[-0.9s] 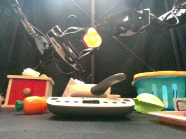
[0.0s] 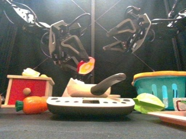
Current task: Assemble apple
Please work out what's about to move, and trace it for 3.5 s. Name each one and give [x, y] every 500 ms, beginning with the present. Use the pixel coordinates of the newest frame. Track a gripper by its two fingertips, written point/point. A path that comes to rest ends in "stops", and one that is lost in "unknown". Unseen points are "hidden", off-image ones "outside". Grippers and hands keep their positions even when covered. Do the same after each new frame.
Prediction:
red toy apple half: [86, 66] [83, 75] [82, 78] [83, 81] [83, 83] [84, 84] [85, 84] [86, 82]
left gripper: [88, 61]/[79, 71] [87, 72]/[75, 77] [86, 77]/[73, 80] [86, 82]/[73, 82] [86, 83]/[72, 84] [86, 84]/[73, 85] [86, 85]/[73, 85] [91, 78]/[77, 79]
right gripper: [107, 35]/[103, 48] [107, 37]/[103, 51] [106, 39]/[103, 52] [109, 49]/[106, 61] [112, 50]/[110, 62] stops

